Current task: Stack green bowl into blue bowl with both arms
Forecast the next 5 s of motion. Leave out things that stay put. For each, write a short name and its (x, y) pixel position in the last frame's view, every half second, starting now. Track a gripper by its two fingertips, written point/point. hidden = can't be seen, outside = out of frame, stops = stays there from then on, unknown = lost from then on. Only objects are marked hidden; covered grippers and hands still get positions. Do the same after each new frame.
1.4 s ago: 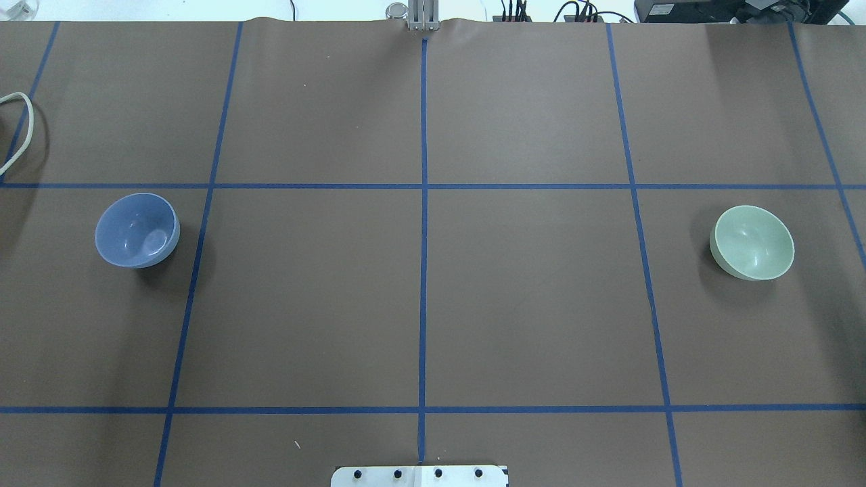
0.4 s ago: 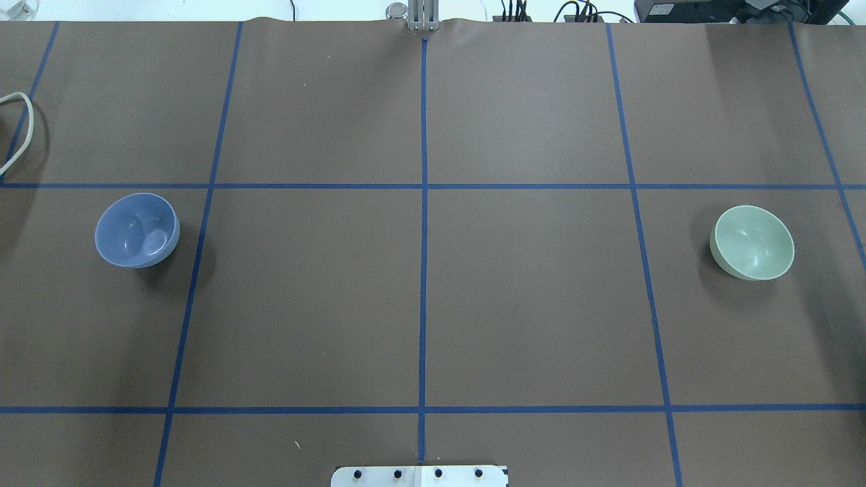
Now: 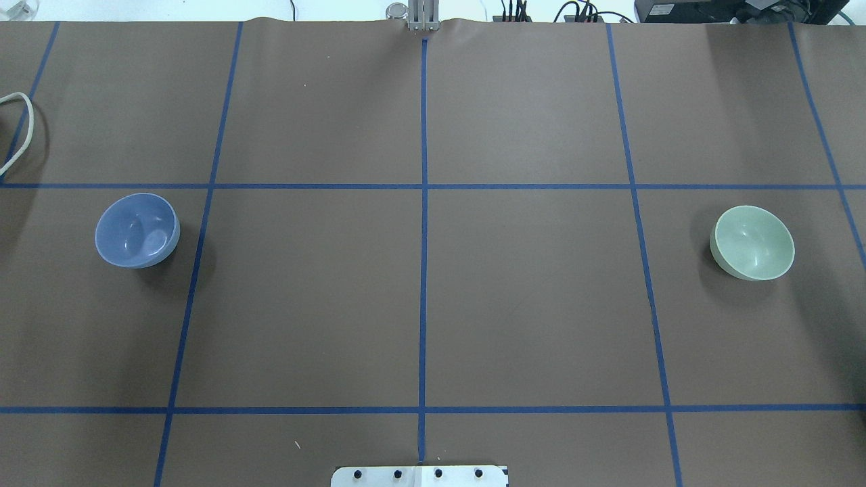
blue bowl: (138, 230) (138, 230) (138, 230) (138, 230) (138, 230) (139, 230) (141, 231) (142, 231) (153, 228) (187, 209) (295, 193)
robot's left gripper: outside outside outside/(1, 171) (43, 187)/(91, 196) (92, 205)/(118, 212) (106, 212)/(112, 214) (107, 211)/(114, 213) (108, 211)/(115, 213) (114, 213)/(116, 214) (147, 204)/(150, 204) (255, 191)/(257, 191)
robot's right gripper: outside (820, 138)/outside (797, 143)/(843, 128) (794, 145)/(840, 129) stops

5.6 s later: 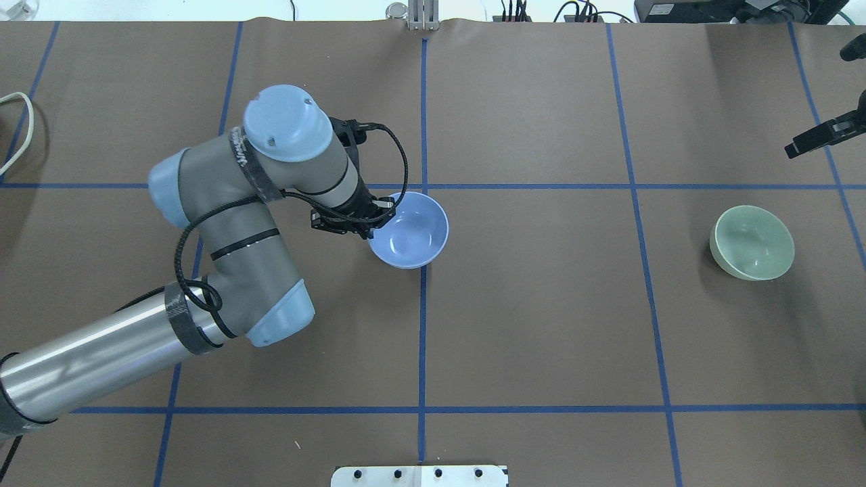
blue bowl: (409, 230) (420, 244) stops
robot's left gripper: (368, 234)/(371, 234) (379, 245)/(381, 245) (380, 249)/(383, 248) (363, 233)/(390, 230) (220, 176)/(272, 172) outside/(25, 145) outside outside stops
robot's right gripper: (791, 151)/(837, 135) (791, 151)/(836, 135) (791, 151)/(836, 135) (791, 152)/(836, 136) (799, 163)/(844, 148) (809, 177)/(854, 163) (791, 203)/(833, 187) (765, 225)/(805, 208) (773, 229)/(791, 222) (777, 230)/(786, 226) (775, 226)/(777, 225)

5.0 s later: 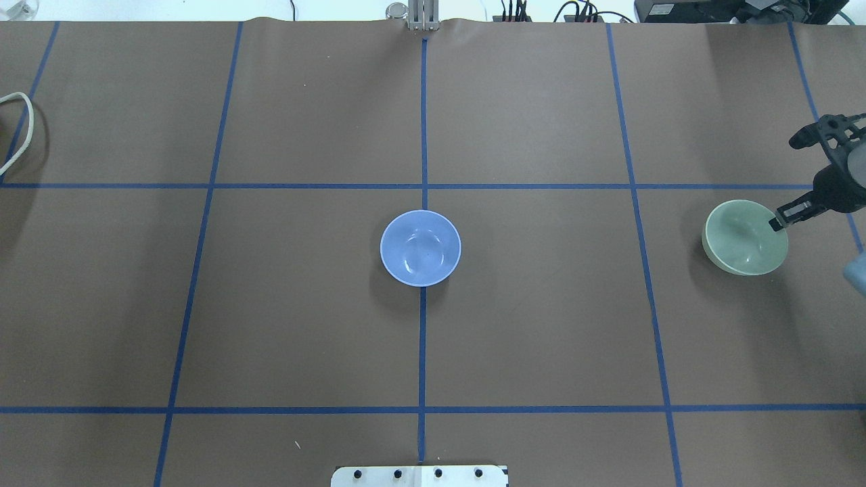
green bowl: (744, 238) (693, 183) (568, 151) (438, 196) (416, 238) (417, 242) stops
robot's right gripper: (774, 224)/(776, 224) (728, 179)/(730, 179) (600, 158)/(603, 158) (477, 204)/(480, 205) (456, 242)/(458, 242) (454, 243)/(456, 243) (456, 245)/(458, 245) (460, 248)/(462, 248) (461, 248)/(463, 248) (454, 248)/(465, 249) (449, 211)/(501, 216)

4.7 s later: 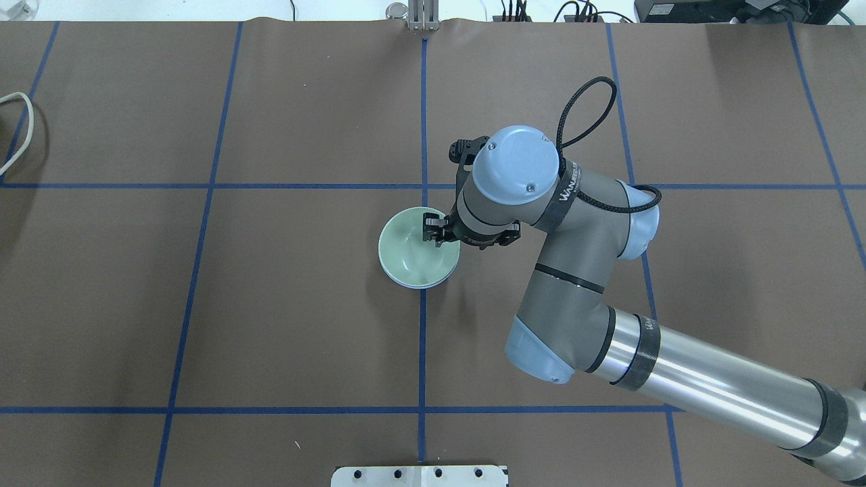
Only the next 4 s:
robot's right gripper: (442, 241)/(479, 243) (500, 165)/(552, 169) (676, 95)/(730, 89) (854, 119)/outside outside outside stops

